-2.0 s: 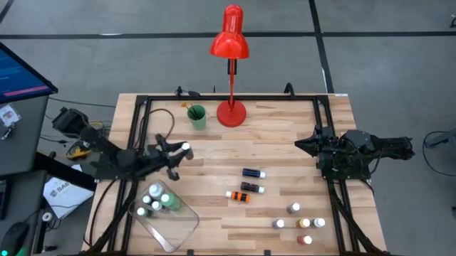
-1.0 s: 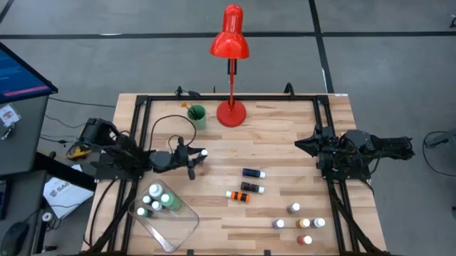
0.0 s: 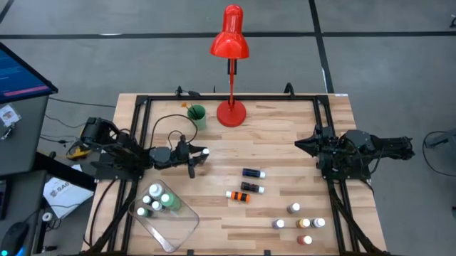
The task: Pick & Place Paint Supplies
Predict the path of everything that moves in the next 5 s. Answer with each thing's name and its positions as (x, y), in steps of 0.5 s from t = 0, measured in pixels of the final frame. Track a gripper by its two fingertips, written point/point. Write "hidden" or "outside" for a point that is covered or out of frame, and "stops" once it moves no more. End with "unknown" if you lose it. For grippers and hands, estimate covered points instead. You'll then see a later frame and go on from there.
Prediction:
black paint bottle: (204, 156) (209, 156) (209, 156) (209, 156) (209, 156) (208, 156) (208, 158) (209, 166) (186, 202) (158, 222) (150, 220)
robot's left gripper: (208, 149)/(209, 154) (207, 149)/(209, 155) (209, 145)/(211, 155) (210, 142)/(213, 153) (212, 151)/(215, 161) (210, 151)/(212, 161) (208, 155)/(209, 160) (212, 157)/(212, 161) (178, 196)/(174, 202) (156, 224)/(152, 230) (151, 220)/(148, 225)

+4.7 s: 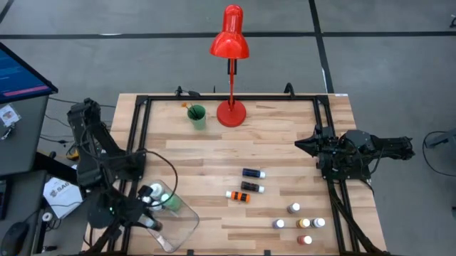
robot's left gripper: (150, 222)/(147, 227) (152, 217)/(149, 222) (150, 215)/(147, 220) (150, 215)/(147, 220) (151, 214)/(148, 219) (152, 214)/(148, 220) (150, 213)/(146, 221) (148, 212)/(142, 218) (182, 152)/(181, 161) (220, 169)/(219, 180) (228, 180)/(225, 192)

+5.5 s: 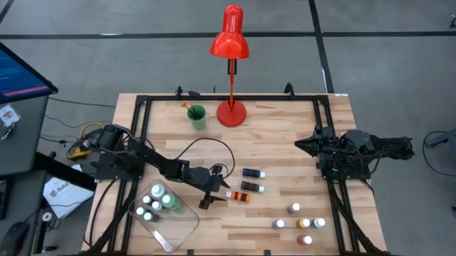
orange paint bottle: (238, 196) (238, 196) (238, 196) (238, 196) (238, 196) (238, 196) (236, 194) (221, 189) (206, 183) (188, 198) (170, 219)
robot's left gripper: (230, 189)/(226, 200) (231, 188)/(228, 200) (230, 190)/(226, 201) (230, 188)/(227, 200) (232, 191)/(229, 202) (232, 190)/(230, 199) (232, 192)/(231, 197) (227, 184)/(226, 189) (197, 177)/(197, 180) (169, 195)/(171, 193) (151, 213)/(154, 210)

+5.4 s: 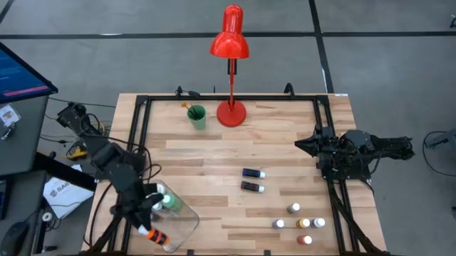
orange paint bottle: (155, 235) (151, 224) hidden (153, 227) (154, 226) (154, 226) (154, 226) (154, 226) (155, 227) hidden hidden
robot's left gripper: (143, 232)/(148, 231) (140, 222)/(145, 222) (150, 224)/(155, 225) (148, 228)/(153, 229) (150, 228)/(155, 229) (153, 225)/(158, 226) (149, 227)/(155, 228) (149, 227)/(154, 229) (150, 227)/(156, 229) (147, 228)/(153, 230) (146, 227)/(154, 231)

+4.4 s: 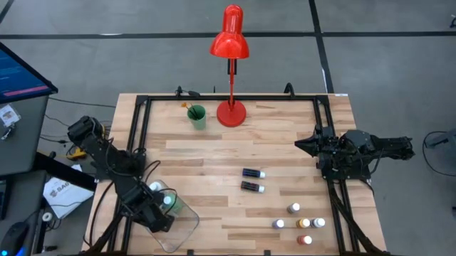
dark blue paint bottle: (254, 174) (254, 174) (254, 174) (254, 174) (254, 174) (254, 174) (254, 174) (254, 174) (254, 174) (250, 172) (227, 175)
robot's left gripper: (148, 227)/(154, 230) (146, 227)/(154, 231) (145, 225)/(154, 227) (183, 150)/(185, 149) (231, 149)/(234, 152) (249, 148)/(252, 155) (252, 153)/(253, 164) (253, 162)/(253, 174) (248, 168)/(248, 178) (245, 169)/(245, 175) (217, 172)/(218, 178)

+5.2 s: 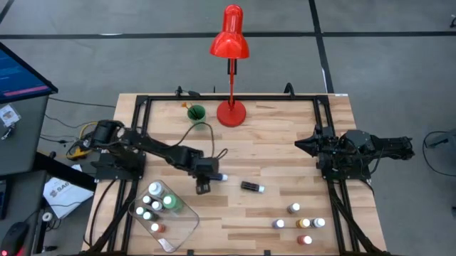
dark blue paint bottle: (216, 176) (212, 178) (208, 181) (208, 180) (208, 179) (208, 181) (209, 181) (222, 169) (224, 158) (222, 158) (226, 161)
robot's left gripper: (207, 174)/(208, 180) (198, 177)/(200, 184) (206, 178)/(209, 189) (220, 177)/(222, 189) (220, 171)/(223, 183) (218, 173)/(220, 184) (218, 178)/(219, 182) (236, 158)/(238, 161) (224, 147)/(225, 150) (226, 154)/(228, 157) (232, 157)/(233, 161)

